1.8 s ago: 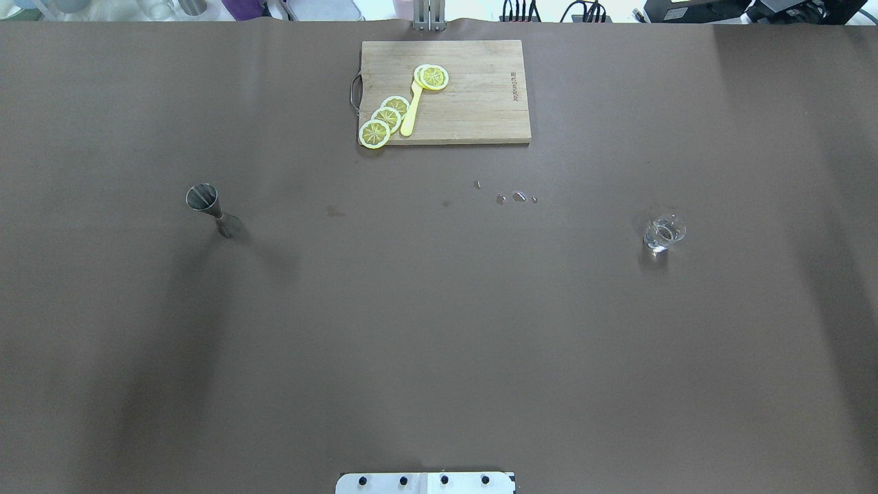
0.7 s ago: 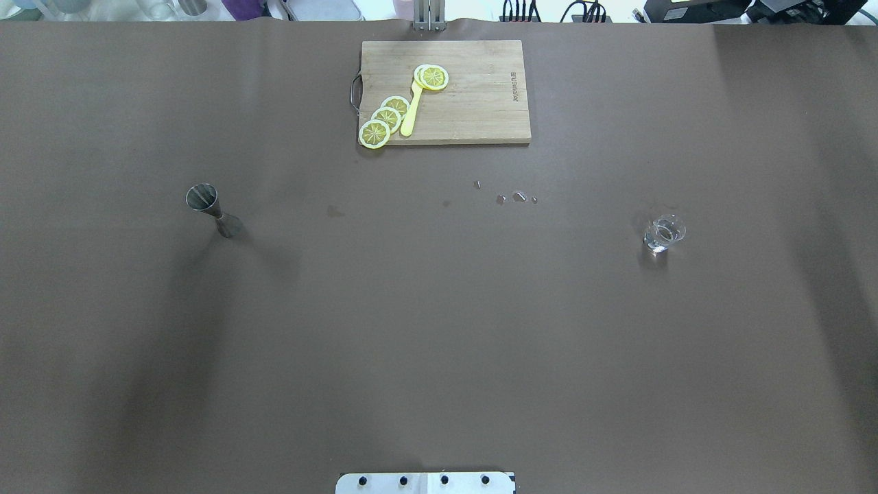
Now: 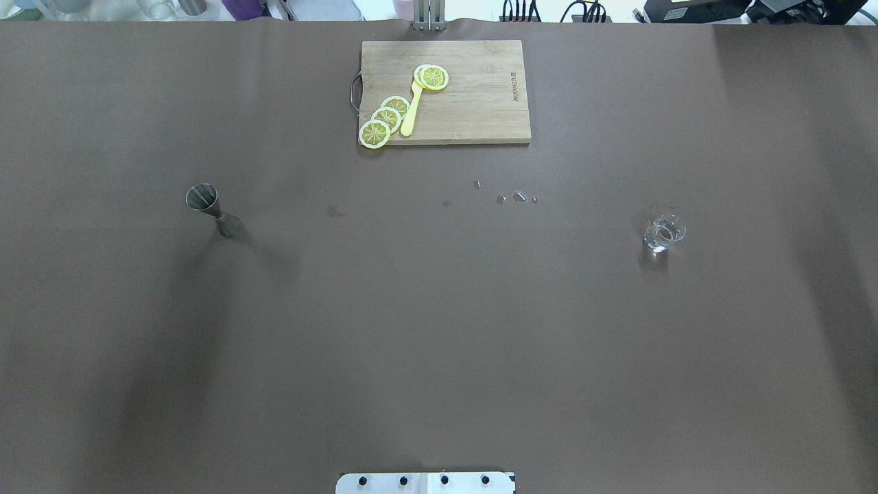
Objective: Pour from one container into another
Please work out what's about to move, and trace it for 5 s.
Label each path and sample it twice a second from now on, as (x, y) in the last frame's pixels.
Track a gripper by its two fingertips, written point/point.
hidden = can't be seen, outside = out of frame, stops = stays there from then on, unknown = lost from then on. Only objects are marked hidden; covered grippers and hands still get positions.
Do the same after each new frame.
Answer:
robot's left gripper: outside outside outside outside outside outside outside/(18, 94) (82, 95)/(134, 112) (151, 124)/(204, 139) (155, 168)/(210, 174) (162, 201)/(215, 202)
robot's right gripper: outside outside outside outside outside outside outside (816, 214)/(840, 179) (763, 227)/(787, 189) (747, 240)/(775, 205) (711, 252)/(740, 220)

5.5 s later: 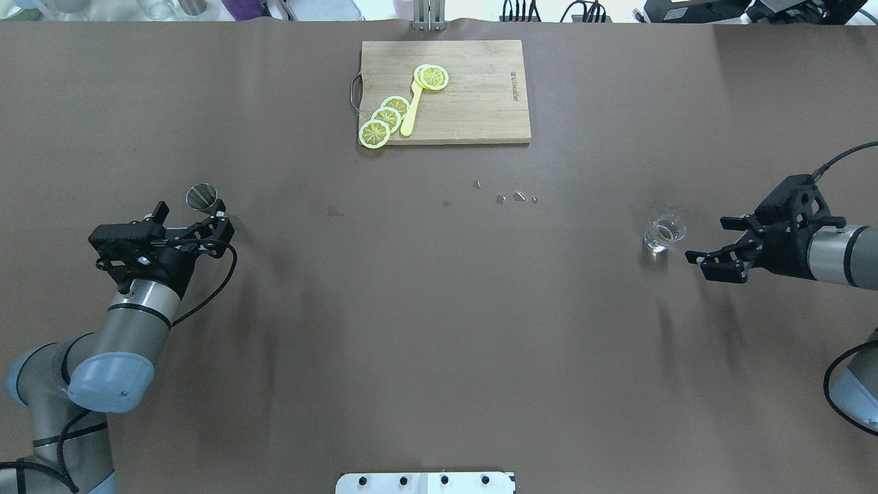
steel jigger: (213, 210) (213, 210) (213, 210) (211, 209) (211, 209) (213, 210) (213, 210) (213, 210) (213, 209) (214, 205) (222, 195)
robot's left gripper: (169, 203)/(221, 202) (187, 204)/(238, 201) (189, 207)/(239, 204) (201, 203)/(230, 201) (208, 204)/(229, 203) (212, 209)/(233, 208) (212, 210)/(233, 209) (215, 209)/(230, 209) (217, 209)/(228, 208) (218, 205)/(230, 204) (226, 194)/(238, 195)
robot's right gripper: (687, 255)/(719, 224) (673, 258)/(705, 227) (660, 257)/(690, 226) (650, 259)/(678, 227) (659, 258)/(685, 225) (650, 253)/(676, 219) (647, 250)/(672, 216) (646, 244)/(670, 213) stops

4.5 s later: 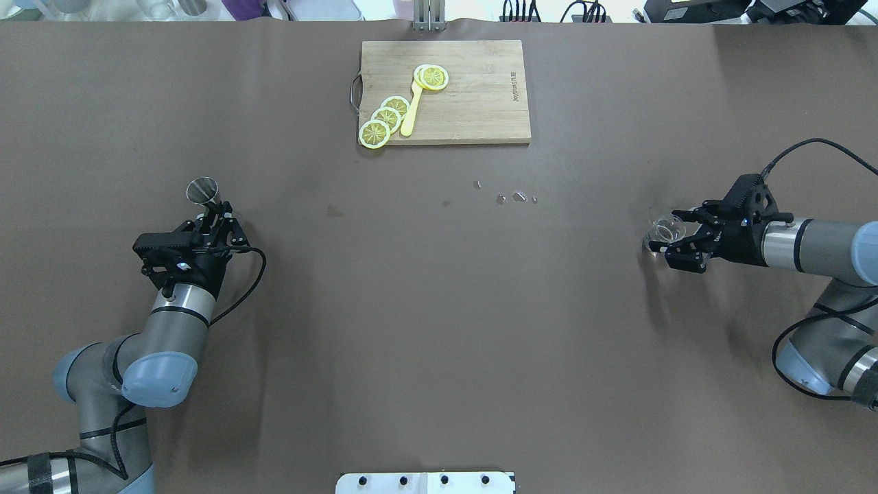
steel jigger: (214, 204) (223, 194) (253, 199) (281, 204) (328, 215) (394, 204) (436, 203) (471, 206) (506, 209) (520, 220) (529, 222)
small clear glass cup: (664, 233) (664, 233) (664, 233) (664, 232) (671, 219) (660, 207) (640, 201) (619, 197) (598, 194) (600, 203) (596, 210)
robot's left gripper: (218, 204)/(230, 204) (227, 194)/(239, 194) (252, 201)/(264, 204) (290, 208)/(301, 213) (354, 218)/(363, 226) (400, 202)/(406, 212) (438, 203)/(442, 214) (468, 198)/(472, 209) (502, 213)/(506, 224) (520, 224)/(524, 235) (530, 225)/(534, 236)
robot's right gripper: (649, 245)/(671, 216) (646, 242)/(665, 215) (646, 238)/(659, 220) (645, 237)/(658, 219) (651, 219)/(664, 202) (638, 215)/(650, 196) (636, 215)/(646, 195) (601, 208)/(612, 186) (580, 214)/(590, 190) (584, 231)/(593, 204) (580, 234)/(589, 207)

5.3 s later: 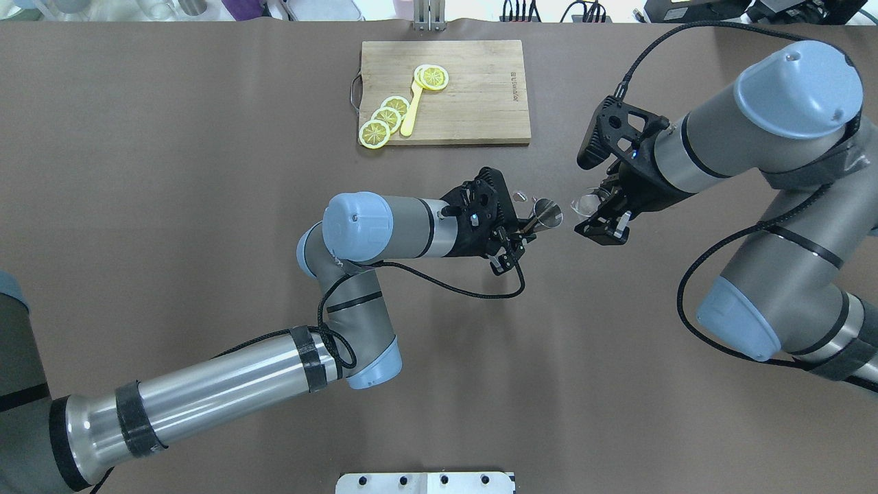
steel jigger: (531, 222) (531, 222) (530, 222) (529, 222) (528, 222) (528, 222) (528, 221) (527, 221) (522, 218) (511, 213) (468, 207)
small clear glass cup: (593, 207) (590, 207) (588, 210) (586, 214) (584, 215) (581, 210) (578, 202) (580, 196) (598, 198) (621, 204) (660, 217)
robot's left gripper: (531, 225)/(535, 237) (530, 226)/(534, 237) (529, 225)/(533, 237) (529, 225)/(533, 237) (528, 225)/(532, 236) (529, 224)/(533, 235) (529, 224)/(533, 235) (529, 223)/(533, 234) (529, 223)/(533, 234) (511, 215)/(515, 226) (469, 205)/(474, 216)
robot's right gripper: (577, 230)/(587, 204) (576, 231)/(585, 205) (576, 235)/(585, 208) (572, 237)/(581, 210) (571, 234)/(579, 208) (573, 229)/(581, 202) (566, 222)/(575, 195) (565, 216)/(572, 188) (576, 215)/(583, 187) (608, 226)/(613, 199) (650, 243)/(654, 215)

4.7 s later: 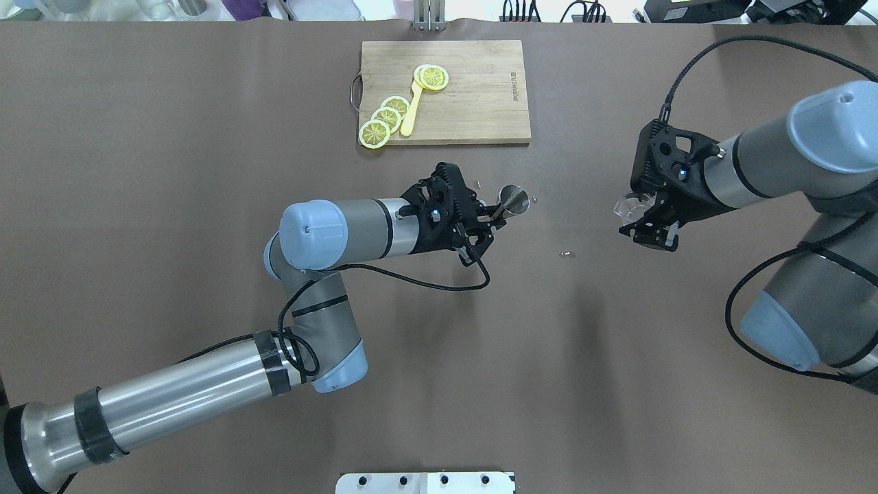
steel jigger: (502, 210) (451, 205) (398, 199) (325, 180) (260, 164) (215, 174) (177, 190) (163, 216) (162, 222) stops
small clear glass cup: (635, 211) (672, 220) (709, 229) (735, 240) (754, 249) (759, 251) stops
robot's left gripper: (500, 211)/(504, 222) (451, 203)/(456, 214) (396, 195)/(400, 206) (322, 179)/(327, 190) (264, 156)/(273, 165) (210, 162)/(222, 167) (185, 185)/(197, 189) (171, 216)/(182, 218) stops
robot's right gripper: (621, 232)/(627, 204) (661, 245)/(665, 218) (691, 246)/(696, 221) (721, 253)/(727, 230) (736, 257)/(742, 235) (746, 259)/(752, 237) (747, 259)/(754, 237) stops

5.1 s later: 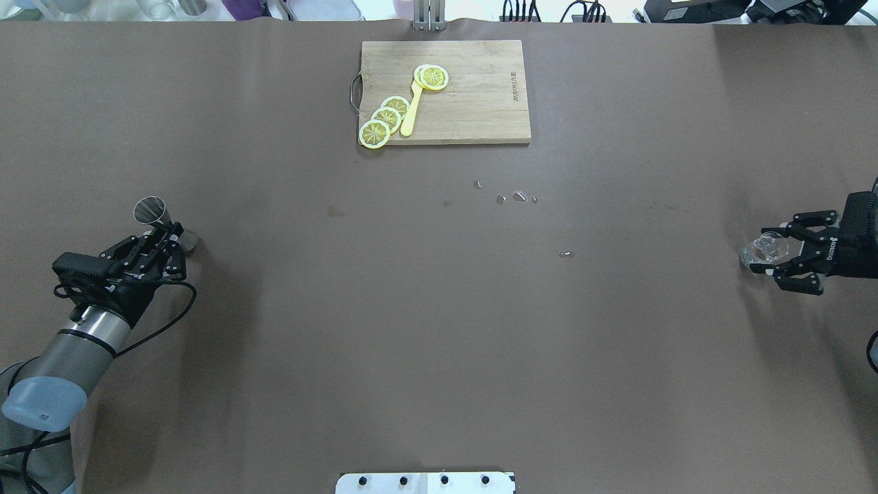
robot's left gripper: (172, 221)/(185, 224) (169, 218)/(190, 221) (154, 219)/(199, 227) (154, 217)/(203, 225) (151, 211)/(201, 220) (141, 195)/(193, 206) (145, 175)/(198, 190) (152, 154)/(204, 176) (164, 137)/(214, 160) (162, 88)/(214, 118) (154, 64)/(207, 98)
robot's right gripper: (750, 268)/(761, 232) (752, 271)/(765, 229) (770, 275)/(784, 233) (816, 281)/(831, 241) (866, 283)/outside outside outside outside outside outside outside

